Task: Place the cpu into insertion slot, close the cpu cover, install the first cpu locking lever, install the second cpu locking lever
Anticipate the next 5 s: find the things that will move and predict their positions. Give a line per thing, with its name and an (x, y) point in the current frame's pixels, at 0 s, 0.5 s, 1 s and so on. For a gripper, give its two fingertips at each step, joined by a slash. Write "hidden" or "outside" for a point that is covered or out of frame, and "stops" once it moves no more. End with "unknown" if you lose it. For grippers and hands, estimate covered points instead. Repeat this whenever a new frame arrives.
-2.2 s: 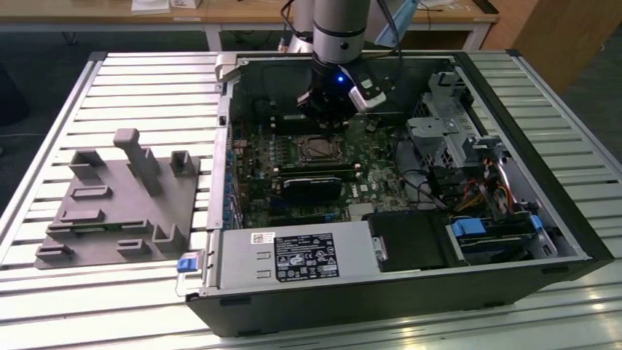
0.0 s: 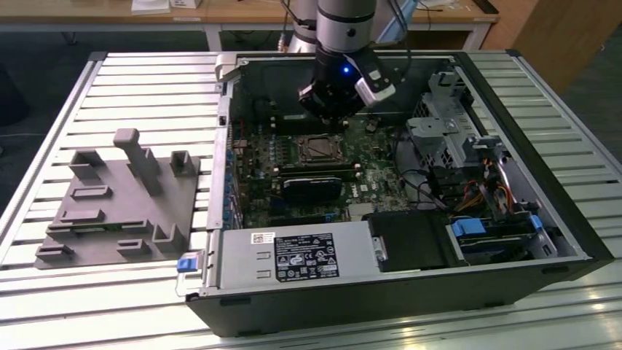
gripper: (331, 137)/(331, 137) (331, 135)/(330, 135) (332, 141)/(332, 141) (332, 143)/(332, 143) (332, 144)/(332, 144) (333, 148)/(332, 148) (333, 150)/(333, 151) (332, 151)/(332, 151) (329, 152)/(328, 152) (327, 156)/(327, 156) (318, 158)/(317, 158)

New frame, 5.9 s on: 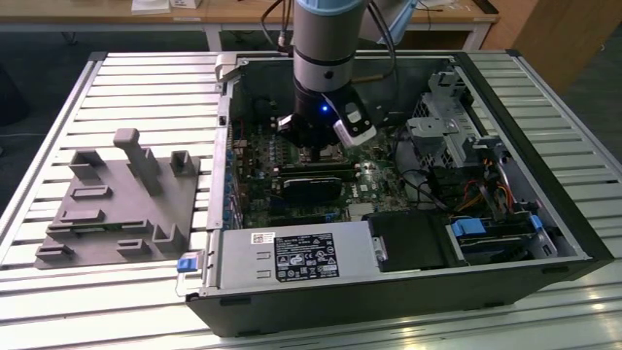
gripper: (315, 162)/(315, 162) (314, 162)/(313, 162) (310, 162)/(309, 162) (308, 164)/(308, 165) (307, 164)/(307, 164) (306, 166)/(306, 166) (306, 168)/(306, 168) stops

